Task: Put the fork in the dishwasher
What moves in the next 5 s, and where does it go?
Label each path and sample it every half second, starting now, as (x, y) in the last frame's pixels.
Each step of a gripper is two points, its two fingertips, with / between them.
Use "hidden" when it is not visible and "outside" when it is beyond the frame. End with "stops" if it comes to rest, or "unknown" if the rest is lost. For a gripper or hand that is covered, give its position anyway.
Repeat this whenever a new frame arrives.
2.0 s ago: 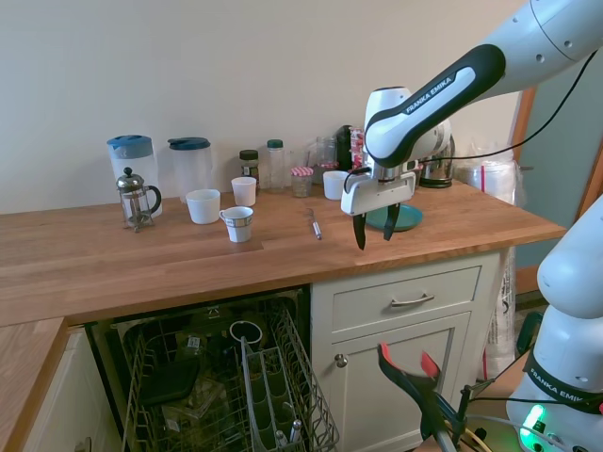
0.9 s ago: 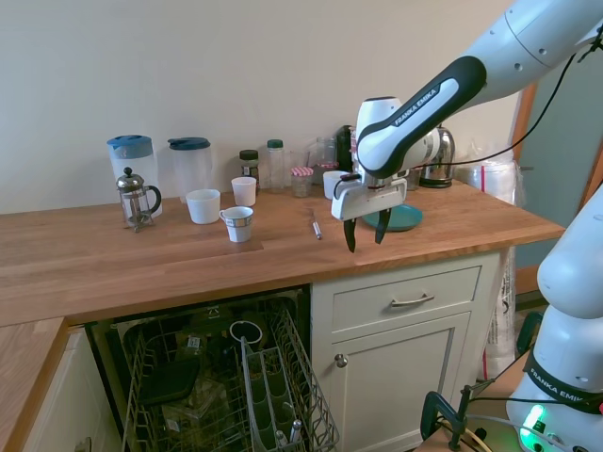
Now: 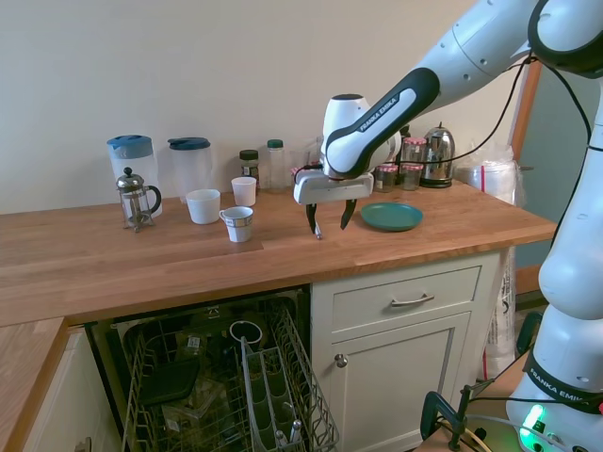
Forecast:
white-handled fork: (315, 224) (315, 224) (315, 224) (315, 224) (315, 224) (315, 224) (314, 225) (312, 227) (309, 228) (306, 237) (306, 253)
robot gripper: (314, 234)/(342, 230) (308, 232)/(336, 229) (305, 231)/(332, 229) (305, 231)/(332, 230) (304, 231)/(332, 230) (307, 233)/(329, 232) (311, 234)/(323, 233) (313, 233)/(322, 231) (315, 231)/(322, 230) (316, 236)/(322, 234) (317, 247)/(322, 243)

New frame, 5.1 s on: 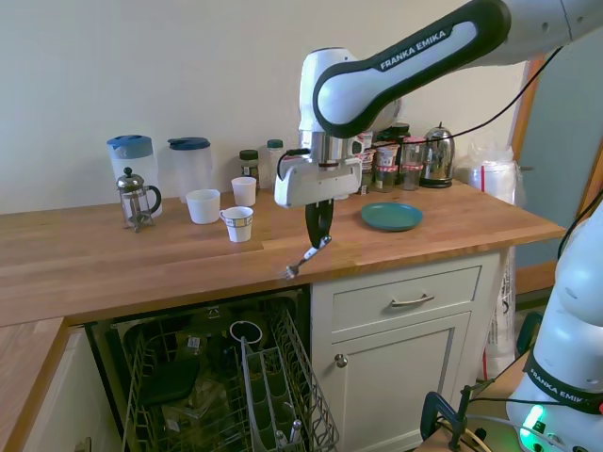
white-handled fork: (307, 257) (304, 291) (298, 306) (291, 320) (285, 338) (281, 349) (277, 354) (274, 363) (274, 369) (273, 370) (272, 378)
robot gripper: (318, 250)/(322, 246) (315, 270)/(320, 265) (306, 286)/(310, 281) (296, 301)/(301, 296) (284, 322)/(289, 317) (278, 334)/(283, 329) (272, 344)/(277, 339) (268, 357)/(273, 352) (268, 366)/(273, 361) (266, 368)/(274, 359) (256, 364)/(273, 345)

